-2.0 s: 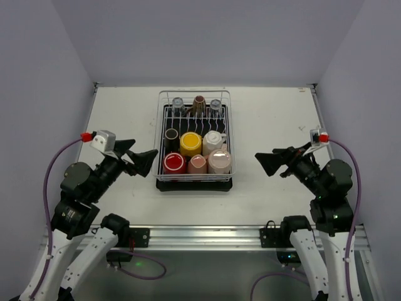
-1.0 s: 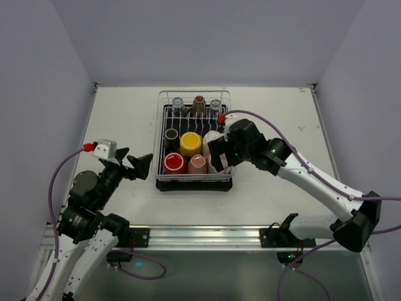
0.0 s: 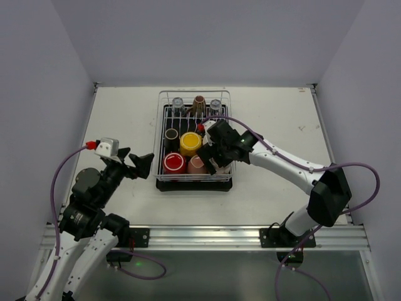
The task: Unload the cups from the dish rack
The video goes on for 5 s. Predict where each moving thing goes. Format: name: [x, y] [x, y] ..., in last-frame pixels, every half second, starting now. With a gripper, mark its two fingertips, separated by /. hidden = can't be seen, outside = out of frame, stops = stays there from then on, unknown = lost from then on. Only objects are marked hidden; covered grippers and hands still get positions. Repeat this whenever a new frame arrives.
large pale pink mug: [219, 161] [219, 159] [219, 144] [195, 149] [184, 149] [178, 152] [164, 139] [128, 107] [120, 122] [116, 130] [114, 132]
robot's left gripper: [131, 148]/[153, 154] [136, 149]/[157, 155] [156, 147]/[169, 157] [178, 155]/[181, 162] [181, 158]/[181, 162] [180, 158]/[180, 160] [171, 143]/[172, 144] [137, 103]/[140, 102] [129, 117]/[132, 116] [126, 125]/[128, 124] [117, 129]/[130, 124]
robot's right gripper: [209, 169]/[226, 156] [213, 159]/[230, 148] [213, 145]/[232, 138] [193, 149]/[204, 145] [183, 151]/[188, 148] [184, 152]/[185, 149] [206, 146]/[206, 141] [216, 151]/[225, 144] [223, 163]/[236, 156] [222, 166]/[237, 160] [223, 166]/[238, 160]

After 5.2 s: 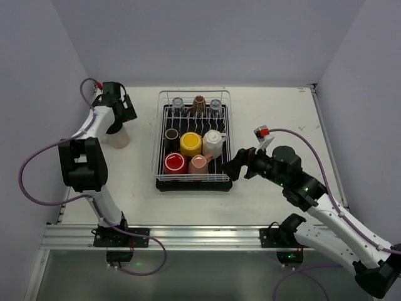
salmon pink mug: [199, 165] [199, 165] [199, 165] [199, 165] [198, 161] [194, 151] [182, 149] [171, 153] [163, 144] [137, 114] [138, 124]
robot's left gripper: [114, 125]/[132, 118] [110, 112]/[130, 102] [136, 138]/[154, 139] [143, 146]/[161, 150] [148, 147]/[165, 152] [163, 152]/[172, 159] [172, 159]/[173, 163] [171, 161]/[171, 161] [170, 157]/[170, 158] [144, 117]/[146, 117] [142, 131]/[144, 131]
robot's right gripper: [220, 166]/[235, 159] [198, 167]/[217, 159] [190, 164]/[210, 160] [189, 164]/[207, 162] [194, 161]/[211, 160] [194, 146]/[210, 145] [181, 146]/[192, 143] [175, 149]/[184, 148] [195, 141]/[201, 143] [213, 143]/[224, 140] [223, 151]/[240, 147]

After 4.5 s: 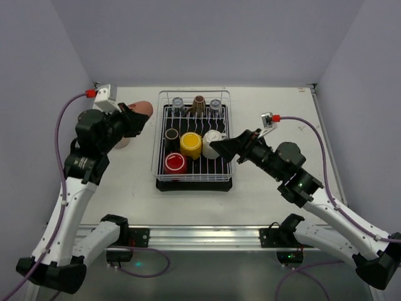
salmon pink mug: [137, 113] [138, 124] [140, 133] [142, 136] stops
red mug: [175, 164] [176, 164] [177, 164] [177, 164] [177, 164] [177, 164] [177, 164] [177, 164] [177, 164] [177, 164] [172, 154]
robot's left gripper: [146, 116]/[147, 116] [142, 132]/[144, 131] [147, 139]/[148, 139] [147, 140]/[151, 141] [143, 139]/[150, 139] [139, 128]/[150, 128] [134, 131]/[149, 132] [128, 144]/[150, 146] [127, 144]/[149, 146] [129, 144]/[150, 147] [141, 142]/[155, 147]
robot's right gripper: [211, 143]/[222, 141] [222, 151]/[239, 147] [222, 154]/[239, 149] [219, 156]/[236, 151] [215, 157]/[232, 152] [210, 152]/[230, 146] [184, 165]/[204, 157] [167, 165]/[188, 159] [166, 166]/[188, 161] [169, 165]/[188, 161] [167, 153]/[187, 150]

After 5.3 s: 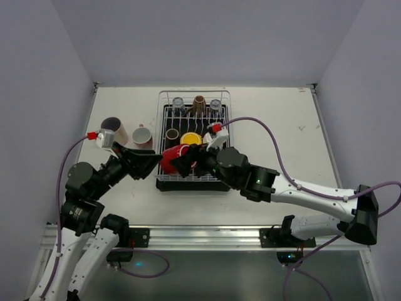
red mug: [176, 159] [178, 165] [180, 162] [174, 158] [163, 159] [156, 158] [128, 148] [124, 158] [126, 162] stops
robot's left gripper: [155, 152]/[162, 155] [163, 156]/[166, 160] [148, 150]/[156, 155] [165, 164]/[170, 169] [168, 169]/[168, 169] [166, 165]/[166, 166] [138, 150]/[140, 150] [135, 161]/[137, 161] [137, 164]/[139, 164] [125, 155]/[142, 152] [161, 131]/[180, 136]
robot's right gripper: [172, 160]/[189, 156] [175, 165]/[186, 159] [181, 164]/[189, 158] [174, 160]/[182, 155] [168, 162]/[173, 157] [188, 146]/[188, 144] [199, 146]/[211, 143] [215, 154]/[231, 149] [221, 159]/[238, 154] stops

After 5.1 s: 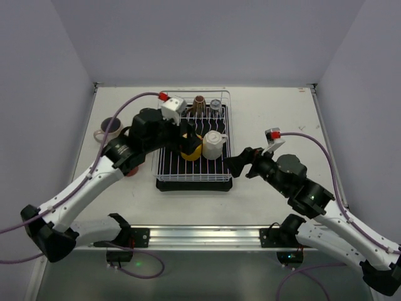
white faceted mug: [214, 144] [214, 144] [214, 144] [214, 144] [214, 141] [214, 134] [217, 141] [219, 146] [217, 157] [248, 125] [260, 118]
robot's left gripper: [182, 132]/[201, 141] [206, 131]/[221, 146] [208, 132]/[223, 146] [210, 136]/[221, 147] [208, 132]/[220, 144] [202, 118]/[216, 127] [206, 135]/[213, 142] [209, 141]/[211, 148] [188, 130]/[195, 147] [159, 139]/[177, 152] [149, 154]/[170, 164]
robot's right gripper: [224, 159]/[241, 155] [236, 156]/[252, 152] [237, 158]/[253, 154] [235, 158]/[252, 154] [233, 158]/[249, 154] [230, 156]/[239, 150] [226, 157]/[230, 152] [215, 159]/[215, 157] [218, 167]/[218, 166] [238, 131]/[239, 131] [251, 115]/[253, 116]

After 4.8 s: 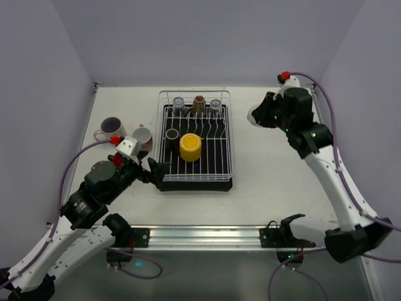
white faceted mug: [263, 114] [256, 122] [256, 125] stops
yellow mug: [190, 147] [190, 147] [190, 147] [190, 147] [190, 147] [190, 147] [190, 147] [192, 148] [195, 138] [206, 133] [214, 132]
robot's left gripper: [150, 152]/[170, 163] [150, 154]/[170, 164] [150, 154]/[171, 164] [157, 152]/[178, 160] [177, 144]/[197, 151] [184, 137]/[204, 146] [183, 139]/[203, 147] [187, 141]/[204, 149] [184, 134]/[202, 140] [196, 128]/[209, 129] [206, 131]/[212, 130]
robot's right gripper: [253, 112]/[255, 112] [246, 121]/[248, 121] [247, 125]/[249, 125] [240, 121]/[259, 122] [240, 117]/[259, 119] [237, 125]/[254, 126] [236, 127]/[253, 127] [235, 127]/[251, 127] [236, 130]/[246, 128] [222, 146]/[228, 141] [213, 151]/[214, 144]

